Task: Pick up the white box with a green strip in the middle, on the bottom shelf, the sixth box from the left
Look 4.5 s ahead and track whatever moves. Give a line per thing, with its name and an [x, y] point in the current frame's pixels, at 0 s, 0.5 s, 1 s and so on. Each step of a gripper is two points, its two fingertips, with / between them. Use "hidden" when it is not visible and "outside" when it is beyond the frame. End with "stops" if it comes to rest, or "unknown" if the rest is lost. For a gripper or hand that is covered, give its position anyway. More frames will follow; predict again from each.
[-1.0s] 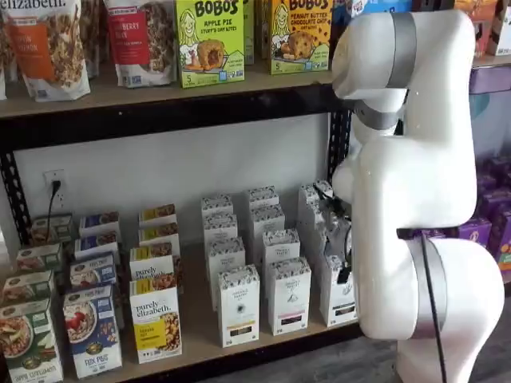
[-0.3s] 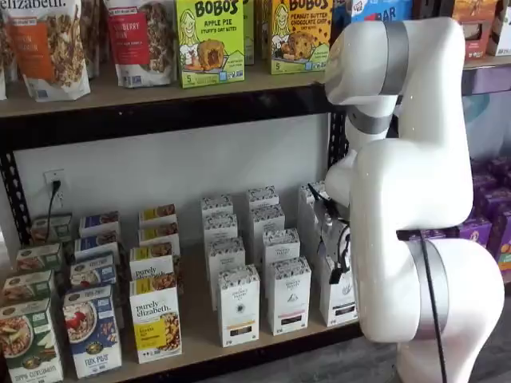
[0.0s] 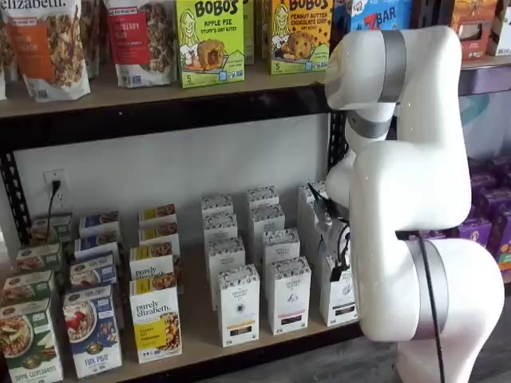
white box with green strip: [340, 290] [340, 290] [340, 290] [340, 290] [340, 291] [340, 291] [340, 296] [339, 303] [335, 311] [330, 307]
robot gripper: [319, 261]/[359, 255] [321, 262]/[361, 255] [322, 267]/[361, 261] [323, 269]/[359, 263] [324, 272]/[358, 266] [326, 274]/[356, 268] [325, 278]/[356, 273] [324, 284]/[355, 279] [319, 292]/[353, 285] [312, 286]/[349, 279]

